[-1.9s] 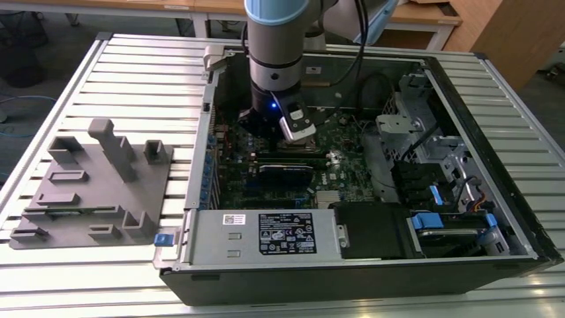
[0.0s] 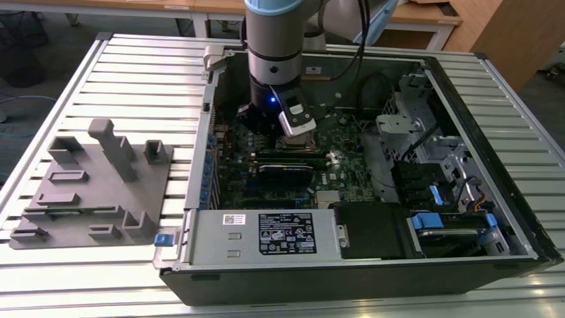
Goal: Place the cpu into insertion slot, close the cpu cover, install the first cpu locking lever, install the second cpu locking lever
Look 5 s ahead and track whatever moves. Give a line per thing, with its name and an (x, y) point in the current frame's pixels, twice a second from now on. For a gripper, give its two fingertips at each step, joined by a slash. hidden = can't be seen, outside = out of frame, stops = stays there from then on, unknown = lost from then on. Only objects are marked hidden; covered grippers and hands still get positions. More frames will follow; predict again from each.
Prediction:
gripper: (275, 152)/(275, 152) (275, 148)/(275, 148) (276, 148)/(275, 148) (280, 148)/(280, 148) (288, 148)/(288, 148) (294, 148)/(294, 148) (296, 146)/(295, 146) (295, 142)/(295, 142) (296, 139)/(296, 139) stops

